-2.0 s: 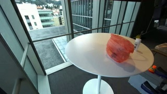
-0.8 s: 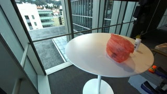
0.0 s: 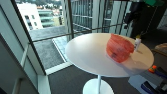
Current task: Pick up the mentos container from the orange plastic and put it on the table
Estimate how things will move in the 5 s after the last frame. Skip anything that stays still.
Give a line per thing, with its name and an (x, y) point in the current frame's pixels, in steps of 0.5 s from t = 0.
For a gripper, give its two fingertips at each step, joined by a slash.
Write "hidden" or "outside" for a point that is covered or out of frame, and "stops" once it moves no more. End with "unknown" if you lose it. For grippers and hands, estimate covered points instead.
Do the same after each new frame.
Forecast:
gripper: (133, 27)/(126, 29) (132, 29)/(127, 31) (130, 29)/(128, 32) (128, 30)/(127, 33) (123, 35)/(124, 38) (122, 38)/(124, 42) (121, 42)/(124, 46) (119, 44)/(122, 49) (118, 45)/(120, 50) (117, 47)/(119, 51) (118, 48)/(120, 52)

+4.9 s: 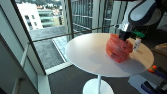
gripper: (117, 47)/(120, 52) (118, 48)/(120, 53) (118, 49)/(120, 53) (117, 49)/(119, 52) (117, 49)/(117, 50) (117, 47)/(118, 49) (118, 45)/(119, 49) (118, 46)/(120, 50) stops

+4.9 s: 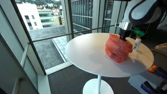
gripper: (119, 46)/(119, 50) (119, 46)/(119, 50) (121, 46)/(120, 50) (122, 47)/(121, 50) (122, 47)/(121, 50) (122, 47)/(121, 50) (123, 47)/(122, 50) (124, 48)/(123, 52) (124, 50)/(123, 54) (124, 51)/(123, 55) (124, 53)/(124, 55)

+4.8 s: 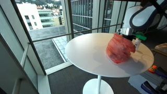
gripper: (124, 52)/(123, 55) (124, 52)/(124, 55) (126, 49)/(125, 53) (127, 49)/(126, 53) (127, 50)/(124, 54) (127, 51)/(125, 56) (125, 51)/(122, 55) (124, 51)/(120, 55) (124, 52)/(119, 56) (123, 53)/(120, 56) (122, 52)/(119, 55)

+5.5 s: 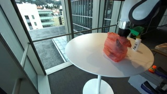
blue mentos container: (117, 50) (118, 45) (118, 38) (120, 32) (127, 30) (130, 35) (133, 42) (134, 46) (133, 46) (131, 48) (131, 51)
gripper: (121, 47)/(118, 50) (121, 42)/(118, 44) (121, 37)/(118, 39) (124, 30)/(120, 32) (130, 29)/(126, 31) (135, 34)/(131, 35) (135, 40)/(132, 42) (136, 45)/(133, 46) (134, 44)/(132, 46) (132, 45)/(130, 47) (131, 48)/(129, 50)

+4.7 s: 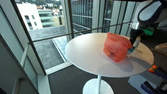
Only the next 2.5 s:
gripper: (131, 46)/(129, 49) (132, 48)/(130, 51) (132, 46)/(130, 49) (134, 44)/(131, 47) (136, 39)/(131, 41) (140, 34)/(134, 36)

